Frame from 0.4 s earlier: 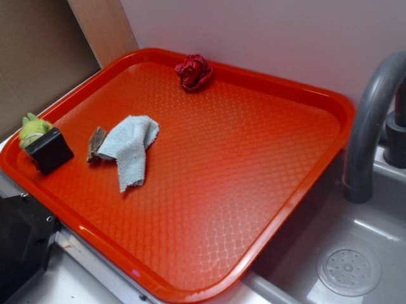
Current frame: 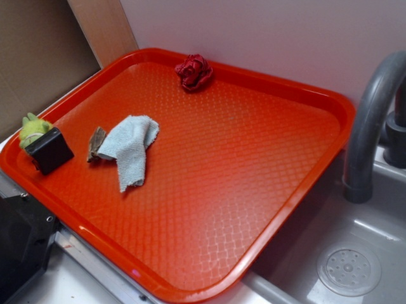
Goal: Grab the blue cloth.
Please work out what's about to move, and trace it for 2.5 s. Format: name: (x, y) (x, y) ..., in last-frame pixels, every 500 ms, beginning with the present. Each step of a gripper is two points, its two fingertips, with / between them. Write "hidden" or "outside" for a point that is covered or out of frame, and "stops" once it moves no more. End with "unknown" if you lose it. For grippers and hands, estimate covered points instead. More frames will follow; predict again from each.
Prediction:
light blue cloth: (129, 147) (129, 147) (129, 147) (128, 145) (122, 138) (77, 63)
black robot gripper: outside (44, 97)/(88, 96) (89, 134)/(133, 140) (112, 154)/(148, 167) (118, 148)/(129, 153) (69, 68)/(81, 73)

